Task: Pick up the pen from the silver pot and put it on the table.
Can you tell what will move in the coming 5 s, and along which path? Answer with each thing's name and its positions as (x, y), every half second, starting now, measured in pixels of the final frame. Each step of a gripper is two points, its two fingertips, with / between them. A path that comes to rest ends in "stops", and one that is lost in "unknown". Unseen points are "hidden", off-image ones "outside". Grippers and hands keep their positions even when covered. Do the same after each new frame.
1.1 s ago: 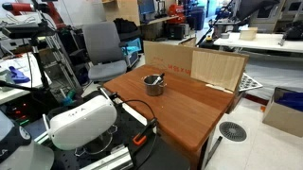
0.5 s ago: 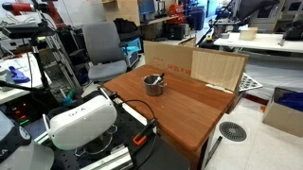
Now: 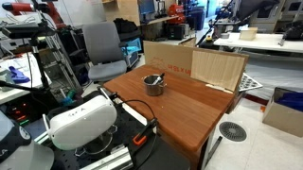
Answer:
black and white pen: (156, 82) (156, 82) (156, 82) (156, 82) (156, 82) (156, 82) (156, 82) (156, 82) (156, 81) (155, 79) (155, 71)
gripper: outside (186, 26)/(157, 24) (173, 51)/(151, 45) (169, 62)/(151, 56) (171, 69)/(155, 62) (170, 72)/(155, 66) (170, 75)/(157, 69) (169, 77)/(159, 72) (165, 76)/(162, 75) (164, 75)/(161, 74) (165, 65)/(162, 63)

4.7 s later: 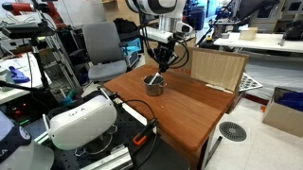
black and white pen: (155, 77) (155, 65) (148, 59) (144, 58) (143, 63) (143, 69) (145, 74) (147, 79) (149, 83) stops
gripper: (164, 72)/(161, 71) (165, 57)/(162, 56) (157, 51)/(154, 50) (152, 51)/(149, 50) (150, 57)/(147, 56) (152, 64)/(149, 63) (153, 70)/(151, 69) (156, 73)/(151, 71) (160, 70)/(150, 67) (162, 66)/(151, 62) (164, 49)/(152, 47)

